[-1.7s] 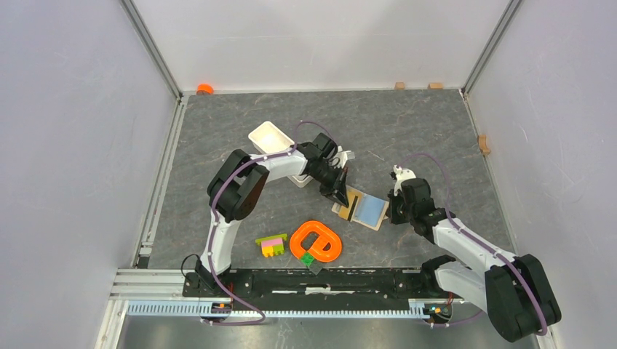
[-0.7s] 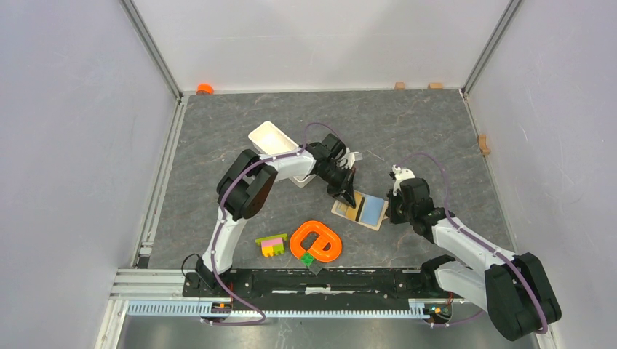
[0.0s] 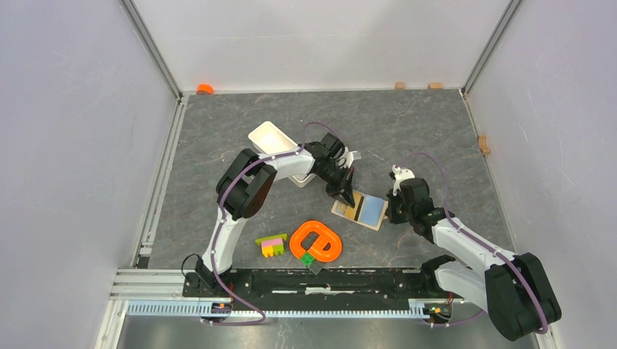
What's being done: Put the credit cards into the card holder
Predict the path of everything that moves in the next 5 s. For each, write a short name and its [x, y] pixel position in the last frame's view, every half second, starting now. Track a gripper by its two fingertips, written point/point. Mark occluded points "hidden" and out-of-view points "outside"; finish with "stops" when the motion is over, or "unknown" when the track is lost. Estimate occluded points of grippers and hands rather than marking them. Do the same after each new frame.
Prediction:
gold credit card with black stripe: [354, 205] [354, 205] [355, 205] [356, 206] [360, 207] [367, 212] [367, 213] [366, 213] [367, 213] [370, 213] [373, 213]
robot's left gripper: [353, 206]/[353, 206] [353, 206]/[353, 206] [355, 206]/[355, 206] [356, 207]/[356, 207] [359, 208]/[359, 208] [370, 213]/[370, 213] [364, 212]/[370, 211] [354, 210]/[364, 211] [361, 221]/[370, 223] [366, 219]/[374, 220] [356, 214]/[368, 217]

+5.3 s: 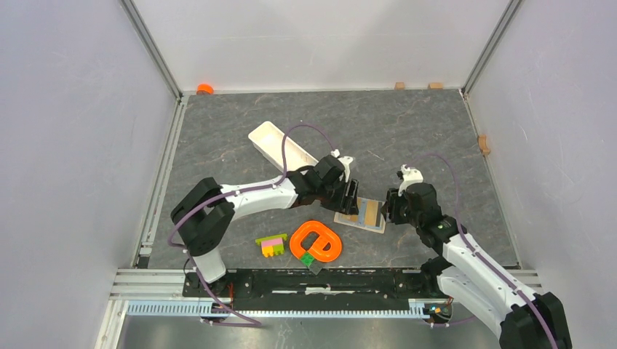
robot's left gripper: [343, 208]/[358, 212] [338, 211]/[352, 215] [335, 211]/[349, 216] [336, 212]/[346, 215] [337, 212]/[346, 215] [340, 214]/[348, 216] [343, 215]/[351, 218] [328, 215]/[339, 219] [303, 186]/[322, 188] [303, 160]/[321, 168] [301, 172]/[317, 182]
robot's right gripper: [381, 209]/[391, 208] [376, 220]/[383, 219] [376, 218]/[383, 218] [373, 218]/[378, 217] [373, 219]/[378, 219] [370, 213]/[372, 213] [358, 210]/[362, 209] [361, 210]/[365, 209] [369, 201]/[387, 197] [367, 194]/[391, 186] [368, 193]/[392, 184]

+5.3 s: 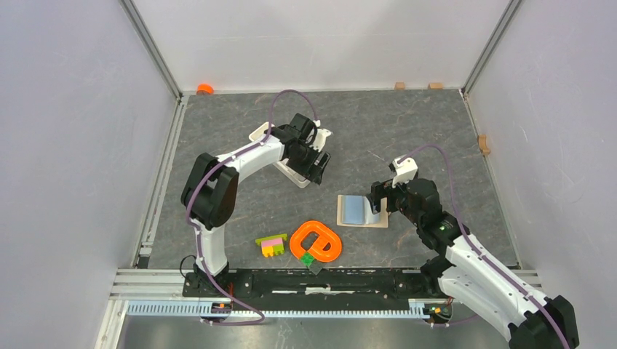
gold credit card: hidden hidden [307, 174] hidden hidden hidden hidden hidden [308, 168] [311, 162] [340, 186]
white rectangular tray: [285, 155] [288, 157] [289, 158] [289, 158] [288, 158] [289, 158] [290, 160] [292, 161] stops
robot's left gripper: [305, 174]/[320, 183] [308, 174]/[322, 183] [312, 176]/[317, 179] [306, 170]/[317, 178] [306, 178]/[321, 187] [309, 176]/[324, 185] [312, 176]/[321, 182] [314, 178]/[315, 178] [310, 172]/[310, 172] [308, 159]/[308, 159] [335, 185]/[335, 185]
robot's right gripper: [368, 193]/[392, 184] [369, 193]/[394, 184] [369, 194]/[394, 185] [369, 194]/[393, 185] [368, 194]/[393, 185] [369, 194]/[393, 185] [368, 194]/[392, 185] [368, 194]/[392, 185] [368, 195]/[392, 186] [360, 191]/[381, 181] [351, 192]/[359, 181]

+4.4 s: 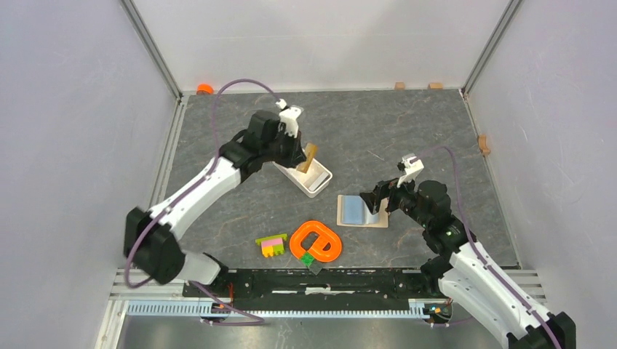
gold credit card: [308, 158] [338, 185] [350, 191] [371, 185] [376, 203] [373, 206] [371, 209] [371, 212] stops
robot's left gripper: [306, 158]/[306, 158] [334, 184]/[334, 184] [345, 192]/[345, 192] [340, 202]/[352, 207] [334, 215]/[350, 218] [334, 215]/[350, 218] [334, 216]/[348, 218] [338, 215]/[348, 217] stops
robot's right gripper: [361, 192]/[383, 182] [352, 191]/[361, 180] [349, 195]/[349, 194] [370, 190]/[370, 190] [375, 206]/[375, 206] [371, 208]/[371, 208] [371, 212]/[371, 212] [370, 215]/[370, 215] stops

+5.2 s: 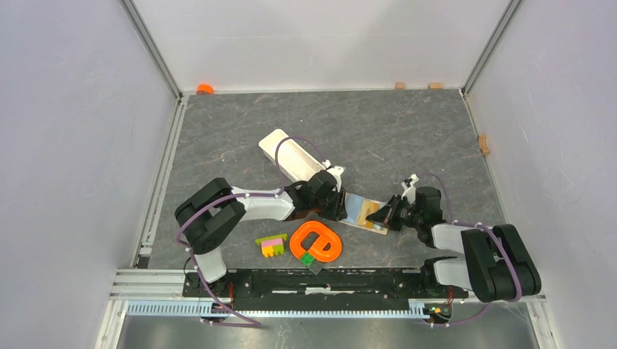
robot's left gripper: [341, 214]/[347, 216] [342, 215]/[346, 216] [343, 216]/[347, 217] [343, 216]/[347, 218] [344, 216]/[347, 218] [344, 216]/[348, 218] [347, 212]/[355, 215] [350, 211]/[357, 212] [350, 212]/[356, 212] [348, 212]/[356, 213] [330, 187]/[346, 192]
robot's right gripper: [367, 218]/[367, 218] [367, 218]/[367, 218] [370, 220]/[370, 220] [369, 222]/[369, 222] [367, 220]/[367, 220] [364, 217]/[366, 218] [371, 206]/[383, 207] [374, 209]/[383, 208] [365, 213]/[372, 212] [360, 207]/[369, 205] [398, 193]/[412, 196]

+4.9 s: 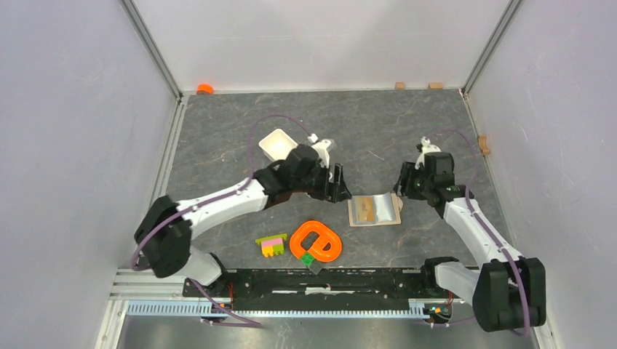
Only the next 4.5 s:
beige card holder with clear sleeves: [374, 209] [374, 210] [373, 210] [371, 207] [358, 212] [357, 216] [359, 217] [359, 218] [359, 220] [355, 224]
robot's left gripper: [334, 191]/[350, 196] [296, 169]/[315, 173] [290, 171]/[308, 176] [287, 171]/[306, 175] [291, 174]/[308, 179] [293, 176]/[310, 181] [293, 176]/[310, 181] [335, 197]/[351, 202] [343, 212]/[355, 215] [343, 218]/[345, 218]
robot's right gripper: [394, 188]/[408, 190] [399, 205]/[409, 207] [399, 203]/[399, 203] [397, 193]/[397, 193] [370, 193]/[370, 193] [351, 212]/[352, 212] [353, 187]/[365, 182] [366, 213]/[375, 211] [363, 221]/[370, 220] [358, 225]/[364, 225]

